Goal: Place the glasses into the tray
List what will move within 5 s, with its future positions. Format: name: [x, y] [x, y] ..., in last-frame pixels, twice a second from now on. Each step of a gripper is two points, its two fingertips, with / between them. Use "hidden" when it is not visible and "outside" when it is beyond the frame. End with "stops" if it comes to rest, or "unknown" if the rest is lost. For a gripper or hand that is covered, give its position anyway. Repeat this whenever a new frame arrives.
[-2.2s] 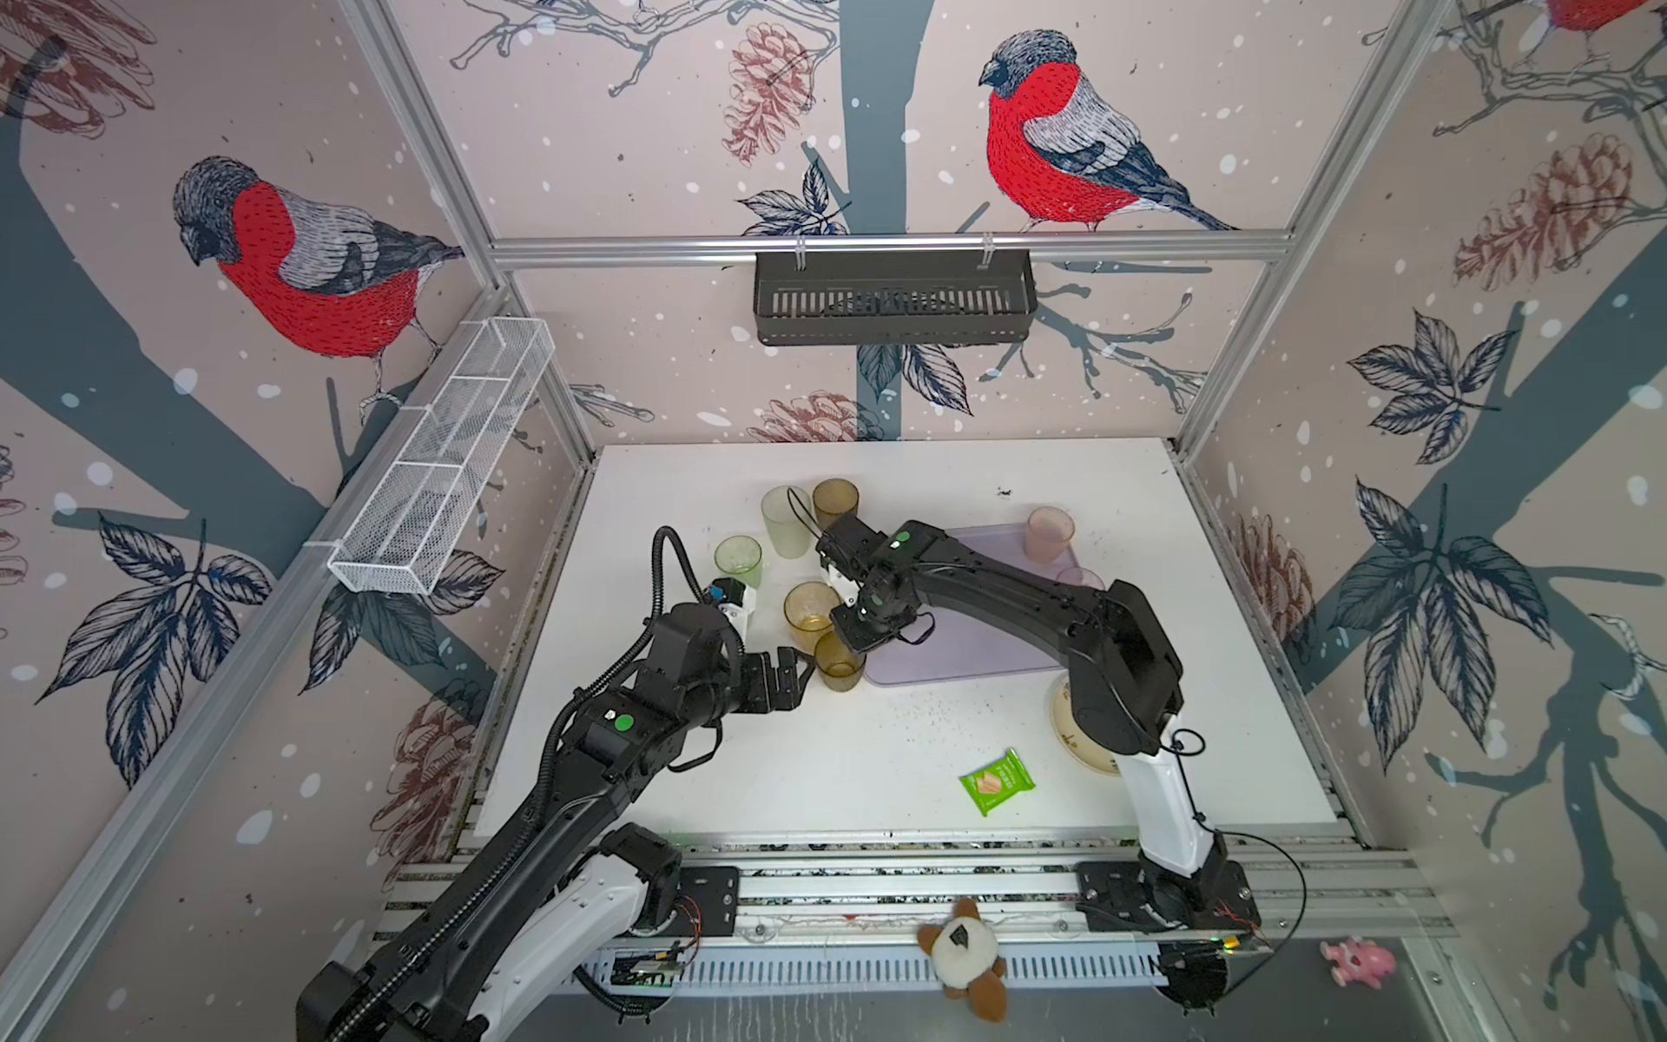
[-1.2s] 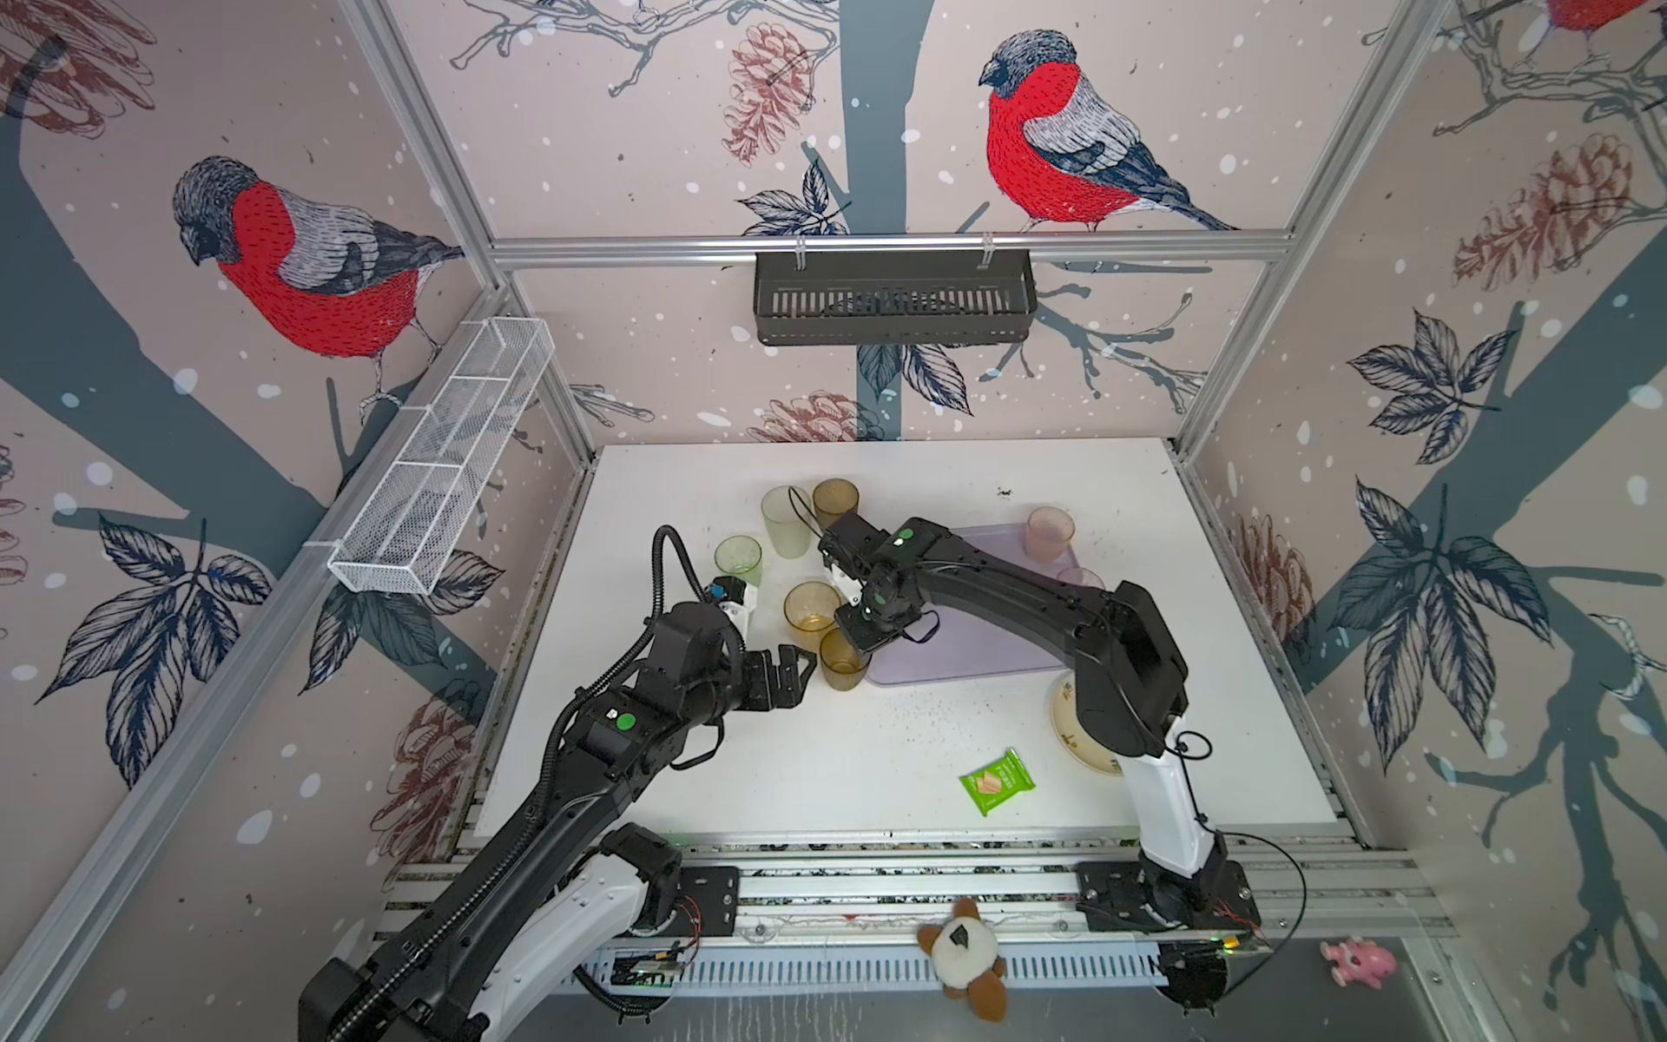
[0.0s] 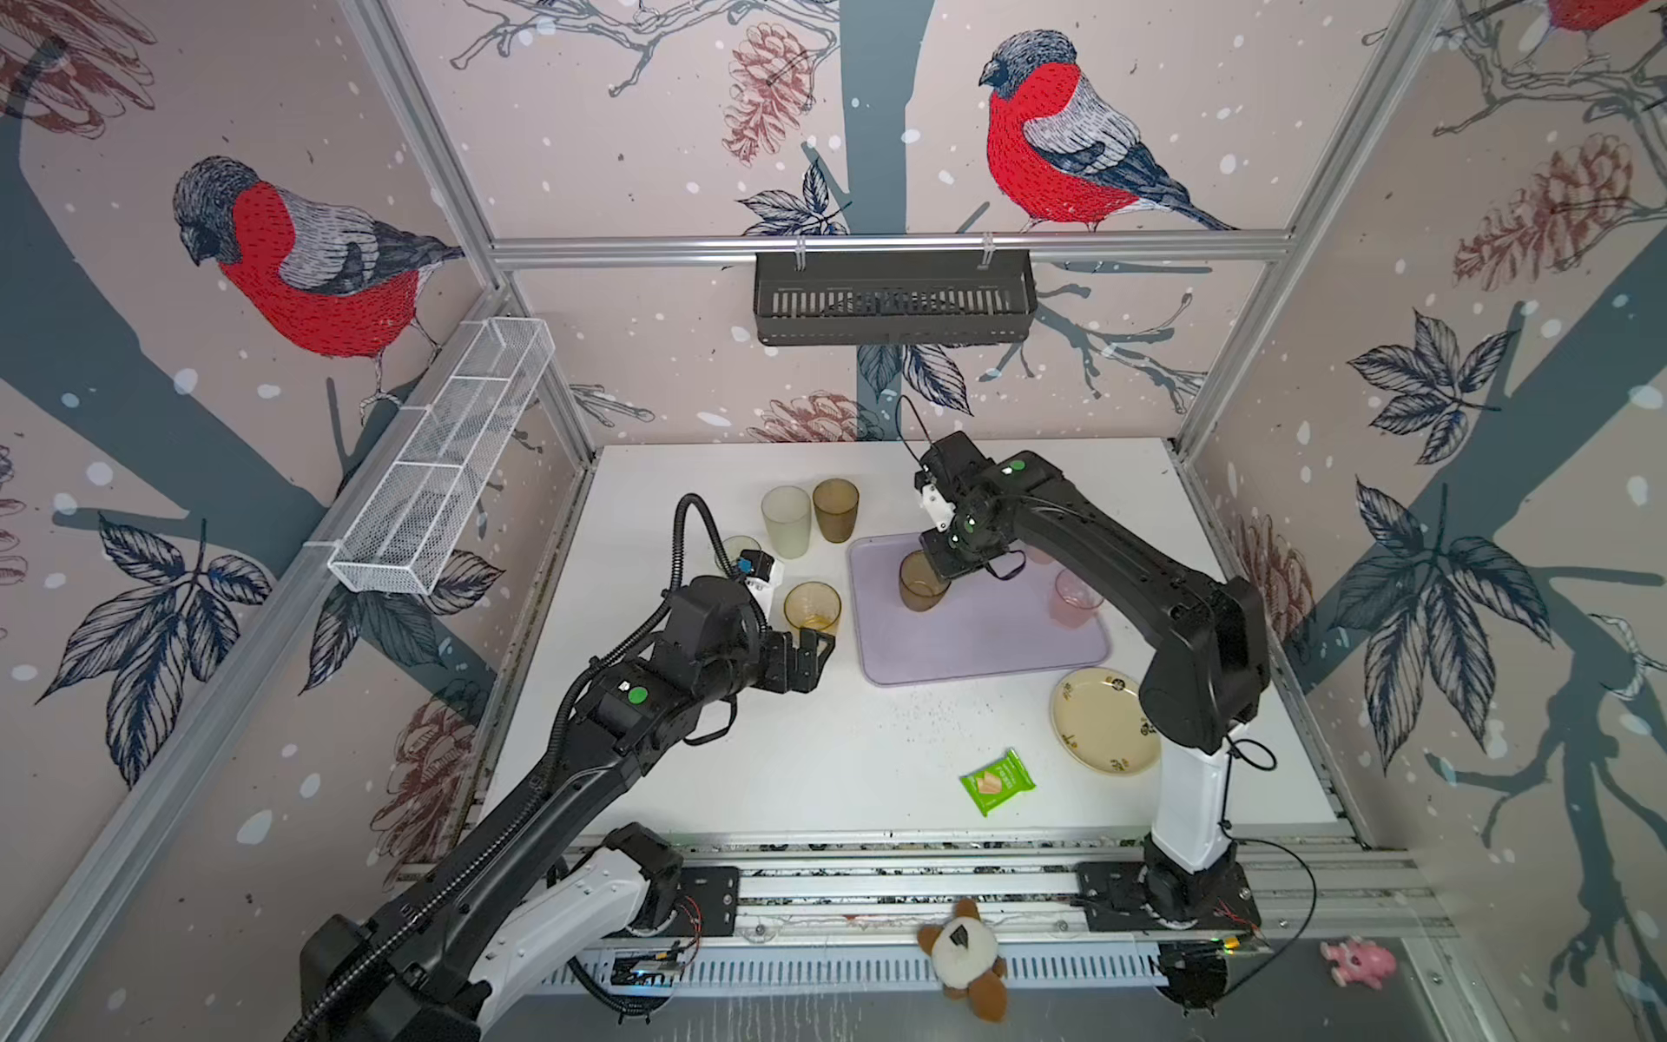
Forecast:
short brown glass: [922, 581] [946, 551] [962, 531] [971, 529] [977, 534] [981, 539] stops
robot's left gripper: [773, 631]/[832, 641] [799, 613]/[858, 626] [829, 601]/[888, 614] [863, 604]/[923, 618] [881, 596]/[941, 612] stops
robot's right gripper: [941, 570]/[944, 568] [972, 540]/[976, 539] [985, 524]/[989, 524] [989, 520]/[993, 519] [1001, 522]/[1005, 521] stops

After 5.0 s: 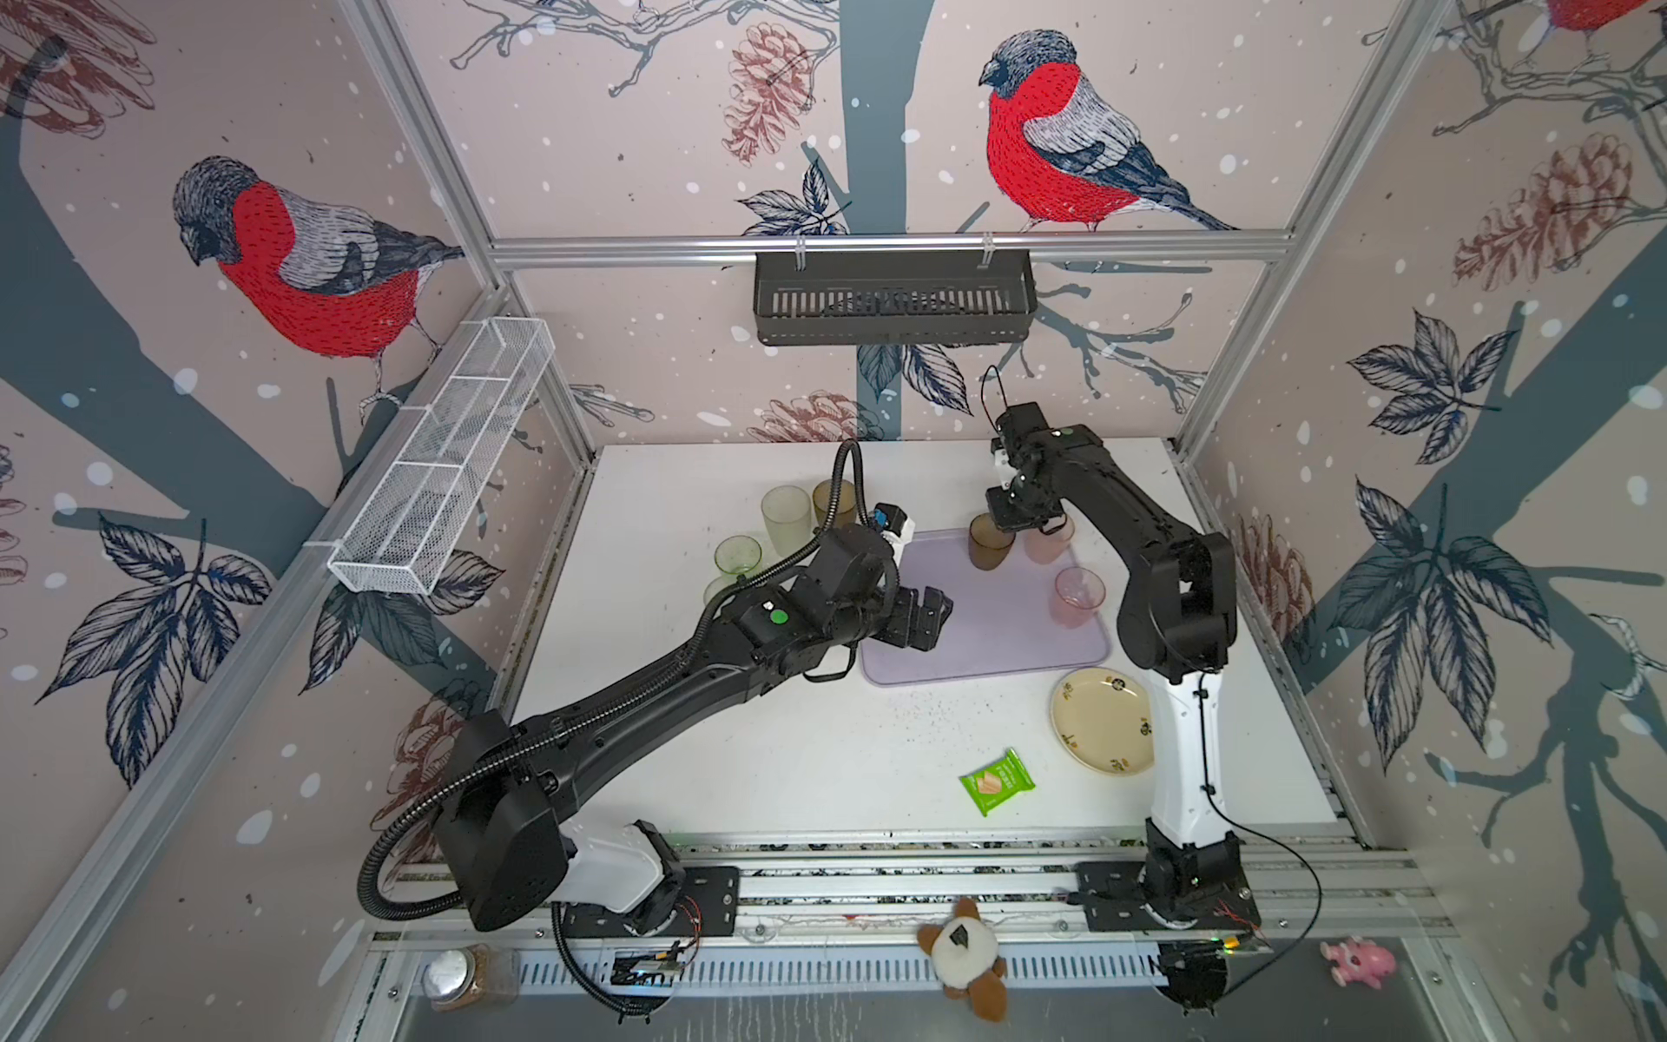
robot's left gripper: [889, 588]/[950, 606] [887, 586]/[949, 604] [880, 587]/[943, 605] [825, 584]/[888, 594] [773, 592]/[834, 591] [758, 607]/[817, 599] [750, 624]/[809, 613] stops
robot's right gripper: [1003, 527]/[1015, 524] [997, 516]/[1016, 513] [972, 504]/[997, 498] [935, 508]/[966, 501] [882, 537]/[912, 528] [833, 581]/[862, 569] [821, 597]/[846, 586] [817, 599]/[837, 591] stops

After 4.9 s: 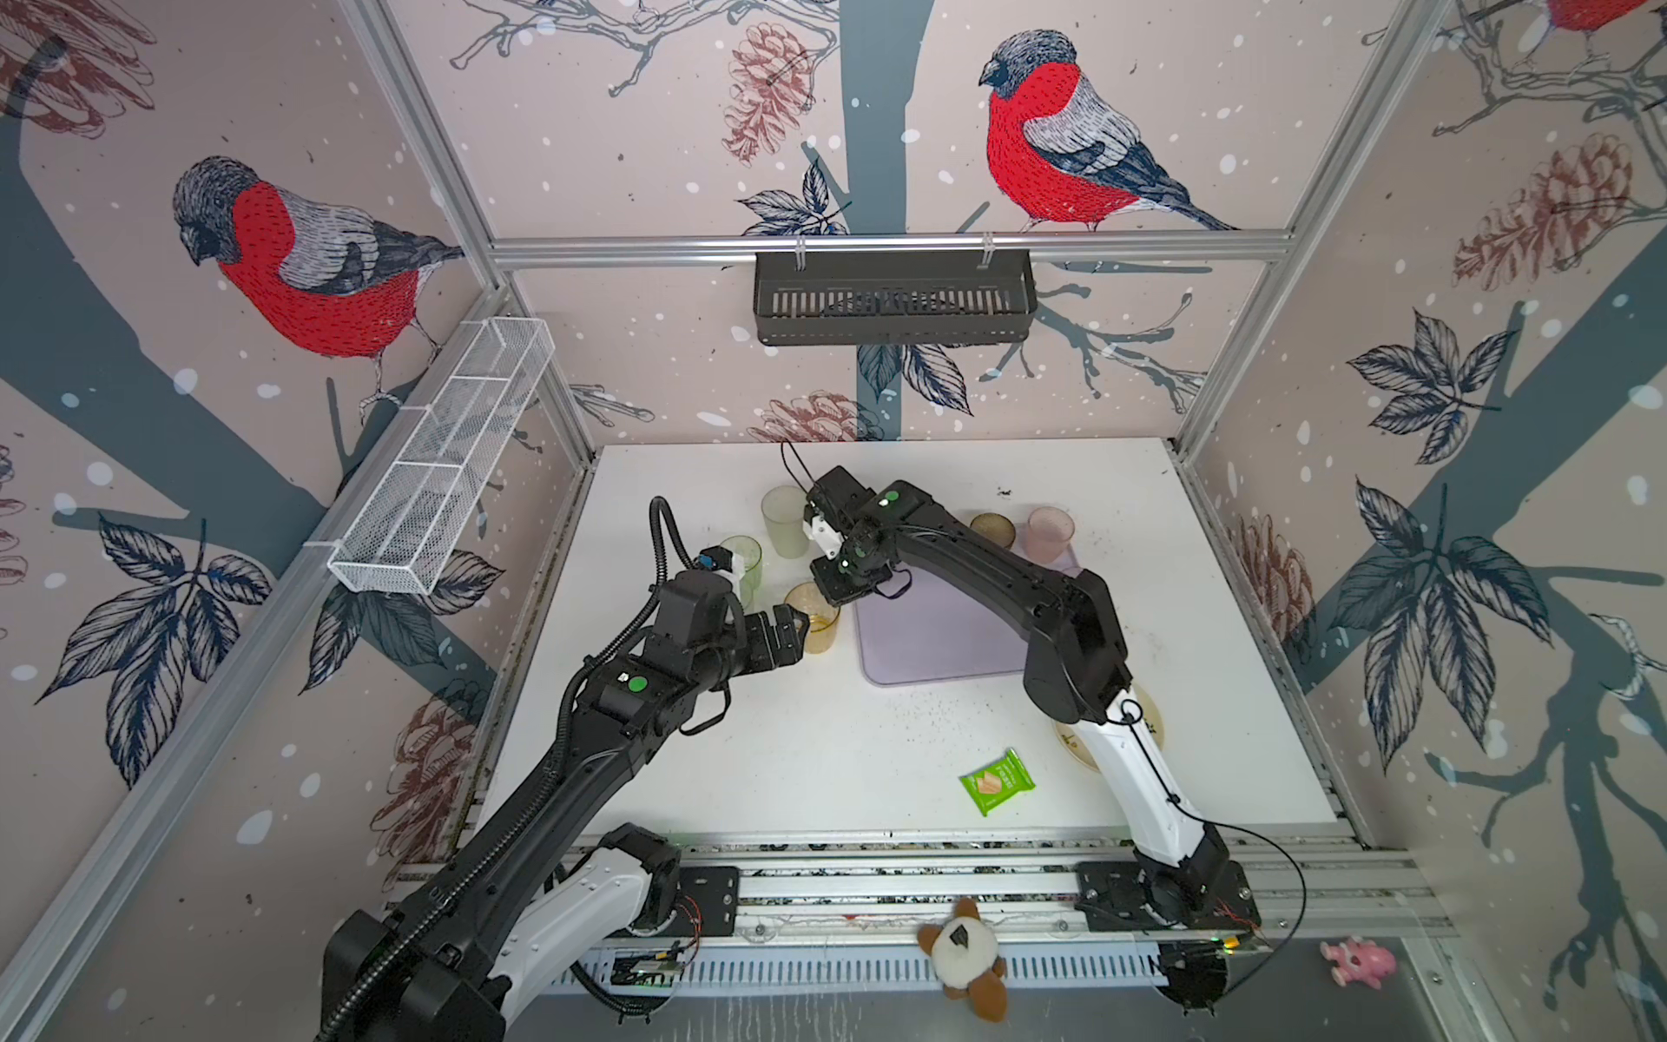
light amber glass: [813, 615] [813, 615] [813, 617] [818, 602] [836, 590] [871, 587] [917, 594] [967, 597] [1003, 593] stops
robot's left gripper: [747, 631]/[806, 620] [748, 631]/[806, 620] [748, 629]/[806, 618] [750, 624]/[809, 615] [770, 607]/[828, 606] [799, 603]/[858, 612] [824, 603]/[884, 619] [863, 614]/[922, 636] [902, 611]/[962, 639] [924, 613]/[982, 646] [930, 610]/[987, 644]
robot's right gripper: [824, 601]/[833, 597] [826, 599]/[832, 596] [830, 600]/[833, 598] [834, 585]/[838, 583] [854, 572]/[857, 571] [890, 567]/[893, 566] [940, 581]/[944, 580] [991, 585]/[995, 584] [1035, 583]/[1039, 582] stops

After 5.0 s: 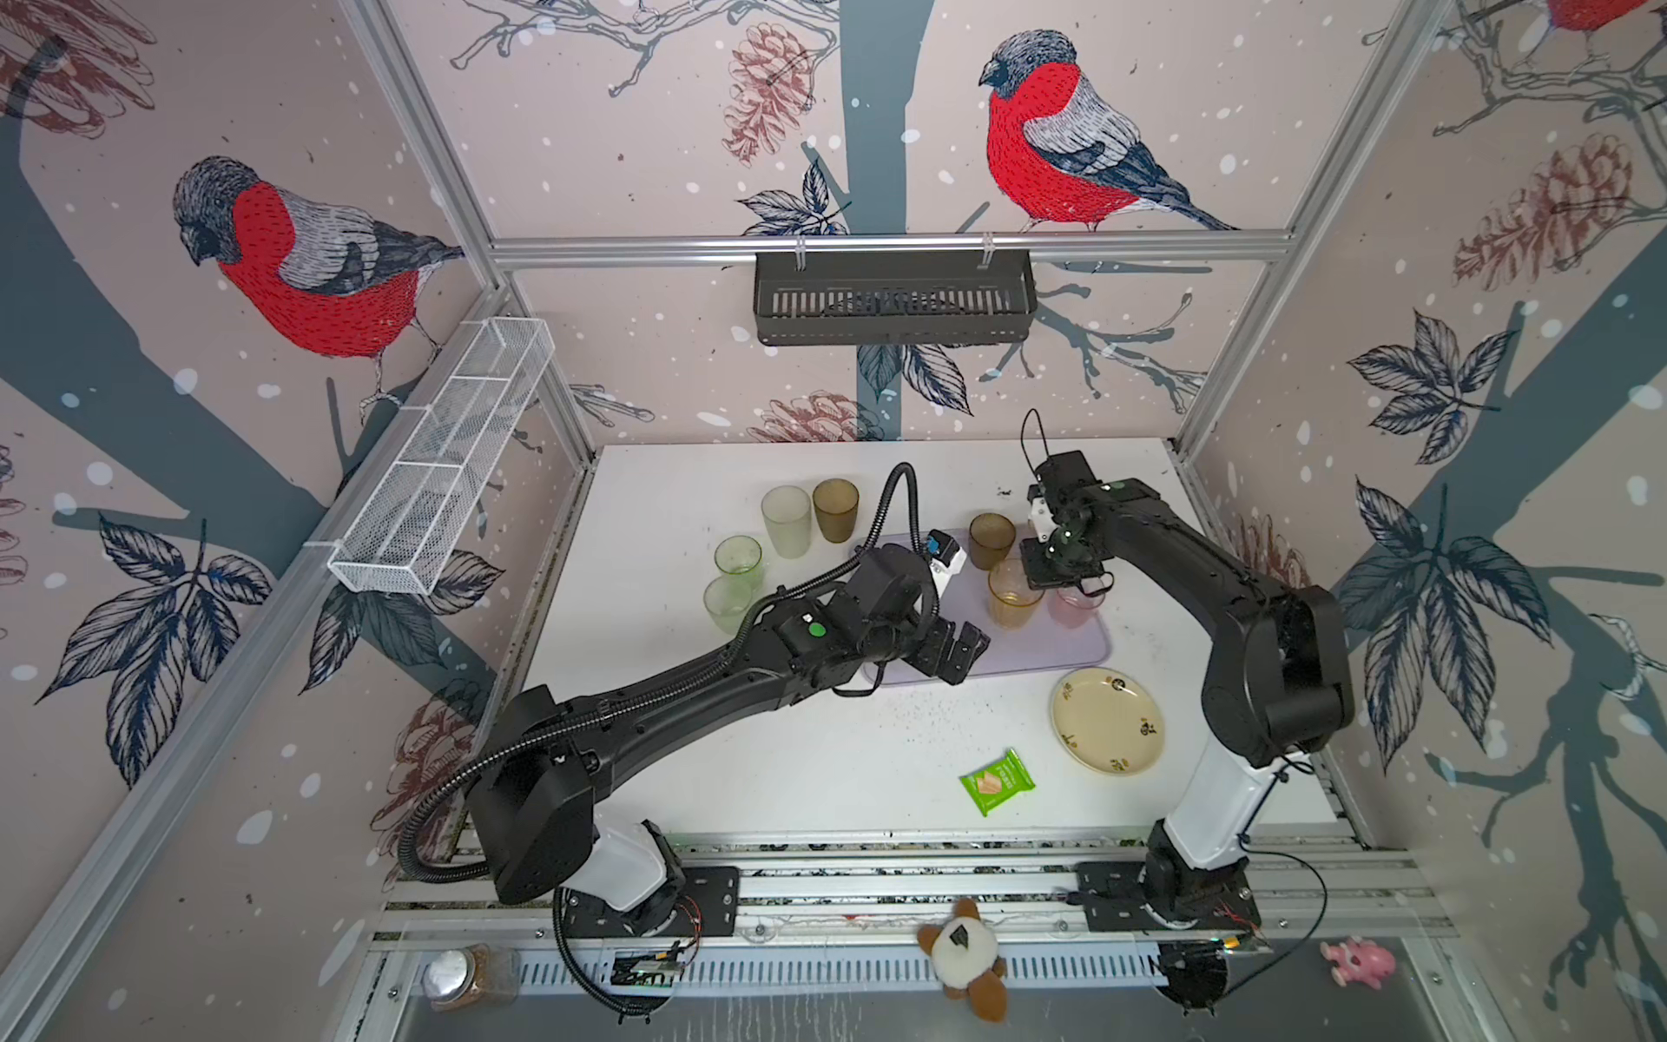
robot's left gripper: [930, 610]/[987, 644] [930, 611]/[988, 645] [929, 612]/[987, 646] [926, 611]/[984, 644] [926, 610]/[984, 643] [926, 609]/[985, 642] [919, 599]/[980, 627] [870, 568]/[933, 578] [831, 530]/[895, 531] [805, 513]/[866, 518] [820, 493]/[877, 502]
robot's right gripper: [1038, 581]/[1041, 580] [1036, 583]/[1040, 583] [1036, 583]/[1040, 583] [1037, 586]/[1041, 585] [1033, 587]/[1043, 586] [1028, 571]/[1045, 569] [1005, 556]/[1028, 551] [978, 551]/[1013, 541] [958, 539]/[1008, 527] [946, 532]/[1003, 522] [959, 536]/[1015, 518]

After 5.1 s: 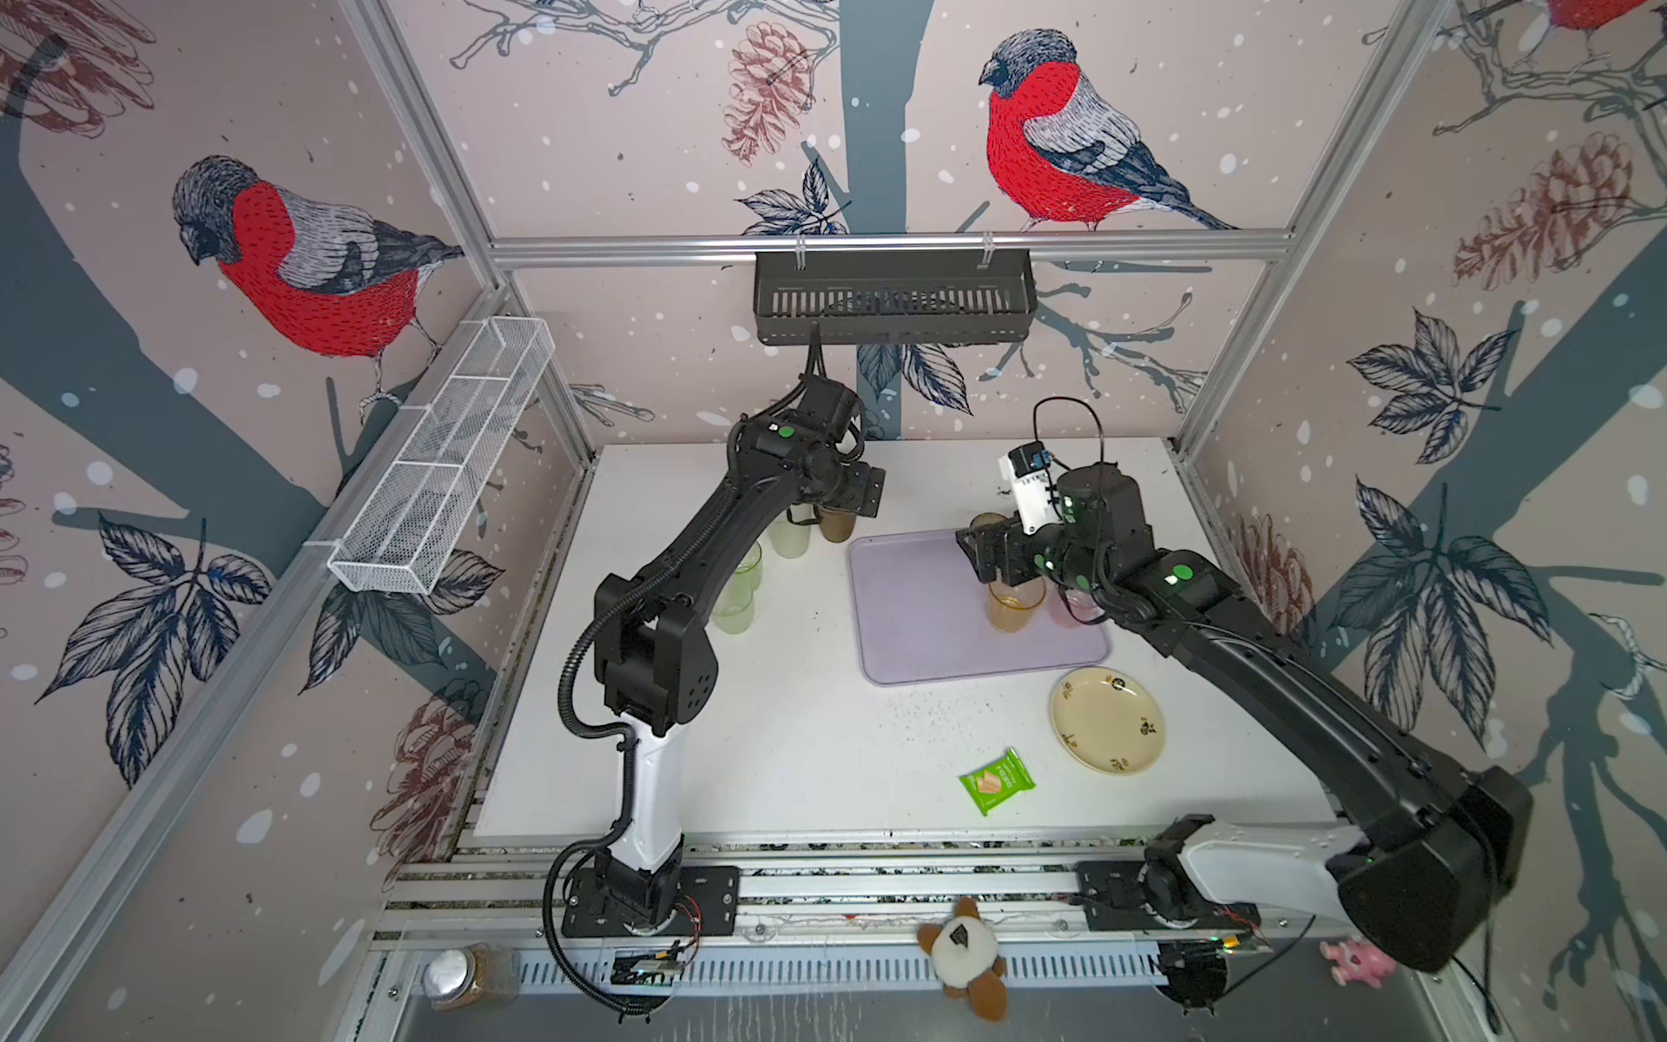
robot's left gripper: [823, 493]/[878, 502] [837, 501]/[878, 510] [836, 508]/[871, 518] [837, 500]/[869, 510] [848, 501]/[869, 508] [852, 505]/[867, 510] [854, 504]/[866, 508] [855, 504]/[865, 507] [858, 504]/[863, 506] [859, 502]/[861, 503] [872, 493]/[875, 494]

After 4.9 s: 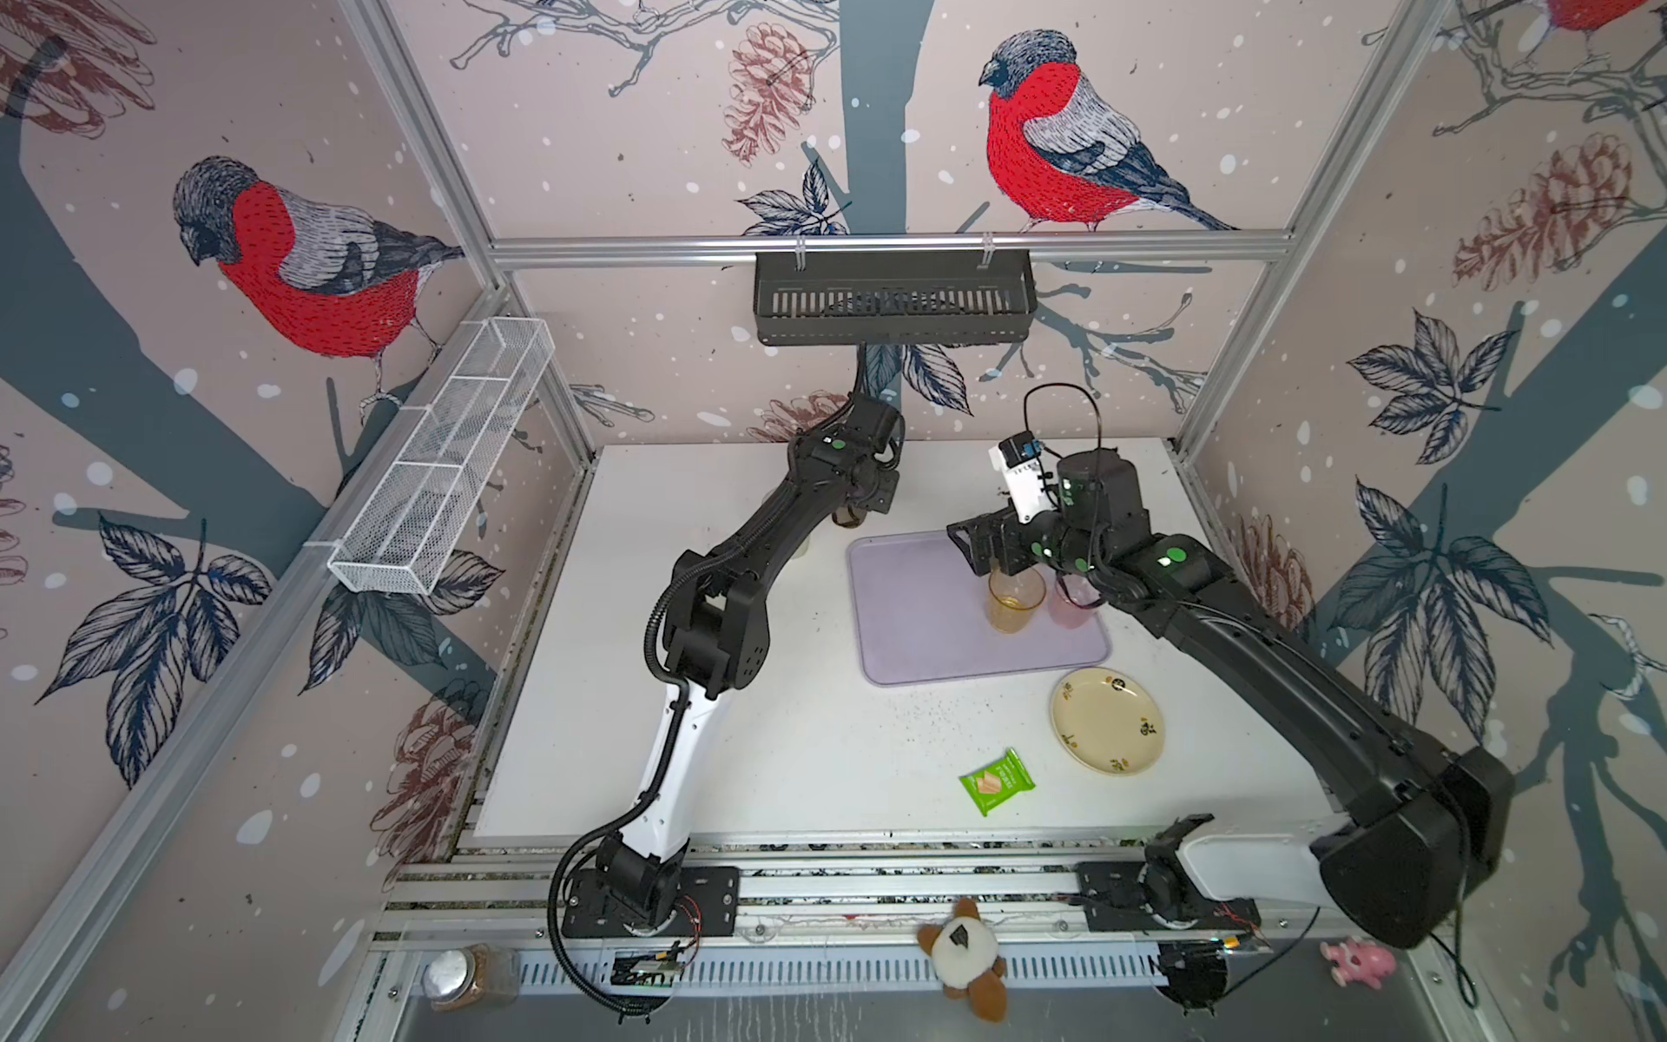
tall brown glass: [849, 495] [872, 509] [895, 525] [911, 537] [922, 547] stops
robot's left gripper: [868, 492]/[871, 492] [893, 494]/[896, 495] [920, 518]/[923, 519] [938, 539]/[940, 540] [948, 545]/[951, 546] stops
robot's right gripper: [950, 530]/[1008, 504] [973, 536]/[1032, 513] [993, 544]/[1053, 525] [1002, 548]/[1063, 532] [1008, 547]/[1070, 532] [1011, 549]/[1073, 535] [1012, 548]/[1074, 536] [1017, 551]/[1079, 539] stops

